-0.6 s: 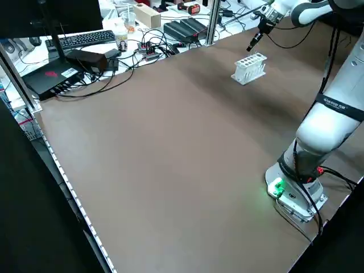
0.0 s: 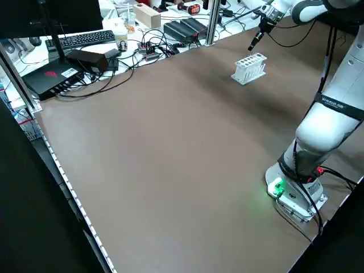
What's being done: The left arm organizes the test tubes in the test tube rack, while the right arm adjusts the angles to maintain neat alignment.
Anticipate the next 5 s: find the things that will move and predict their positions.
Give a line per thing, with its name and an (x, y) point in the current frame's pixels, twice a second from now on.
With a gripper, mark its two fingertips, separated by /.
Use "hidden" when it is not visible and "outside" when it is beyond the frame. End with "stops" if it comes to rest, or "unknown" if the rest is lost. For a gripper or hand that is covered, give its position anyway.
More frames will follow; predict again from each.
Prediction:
black robot gripper: (249, 49)/(250, 51) (249, 49)/(251, 50) (250, 48)/(251, 49) (250, 47)/(252, 48) (248, 48)/(250, 49) (246, 48)/(247, 50) (246, 49)/(248, 50) (248, 46)/(249, 47) (249, 43)/(251, 44) (250, 42)/(252, 43) outside

